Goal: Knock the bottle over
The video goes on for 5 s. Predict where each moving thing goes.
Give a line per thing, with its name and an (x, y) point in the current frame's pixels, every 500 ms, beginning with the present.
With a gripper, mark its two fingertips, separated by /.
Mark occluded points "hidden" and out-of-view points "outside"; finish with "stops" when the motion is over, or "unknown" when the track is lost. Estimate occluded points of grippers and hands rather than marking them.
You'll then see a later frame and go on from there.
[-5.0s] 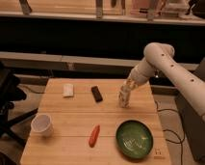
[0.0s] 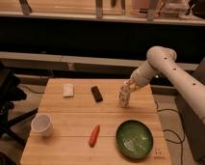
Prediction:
small bottle with white cap: (124, 95) (124, 95) (124, 95) (124, 95) (124, 95) (124, 95) (124, 95) (123, 95) (123, 92) (120, 92) (113, 97)
robot's right gripper: (129, 92)/(128, 91) (129, 93)/(128, 91) (129, 91)/(127, 90) (128, 89)/(126, 88) (128, 91)/(127, 90) (129, 91)/(127, 90) (128, 91)/(127, 90) (129, 89)/(127, 88) (127, 86)/(126, 85) (124, 86)/(122, 85) (126, 86)/(125, 85)

